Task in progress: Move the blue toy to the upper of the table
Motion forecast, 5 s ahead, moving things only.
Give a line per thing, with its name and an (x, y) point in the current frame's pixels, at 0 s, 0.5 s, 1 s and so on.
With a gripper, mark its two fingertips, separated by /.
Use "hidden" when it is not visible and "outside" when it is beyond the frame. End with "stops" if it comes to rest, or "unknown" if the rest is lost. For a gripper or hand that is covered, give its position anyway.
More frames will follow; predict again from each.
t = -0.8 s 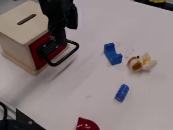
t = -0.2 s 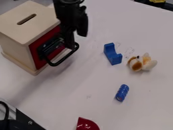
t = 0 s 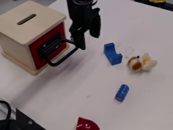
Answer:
blue arch block: (113, 54) (113, 54) (113, 54) (113, 54) (111, 53) (108, 40) (102, 23) (98, 20) (96, 25) (95, 27) (95, 27)
black robot gripper: (83, 49)/(96, 37) (107, 55)/(122, 46) (111, 63)/(127, 55) (113, 67)/(125, 61) (112, 66)/(123, 60) (109, 53)/(120, 47) (104, 35)/(114, 28) (101, 31)/(110, 24) (99, 34)/(107, 28) (97, 37)/(106, 30) (97, 38)/(108, 30)

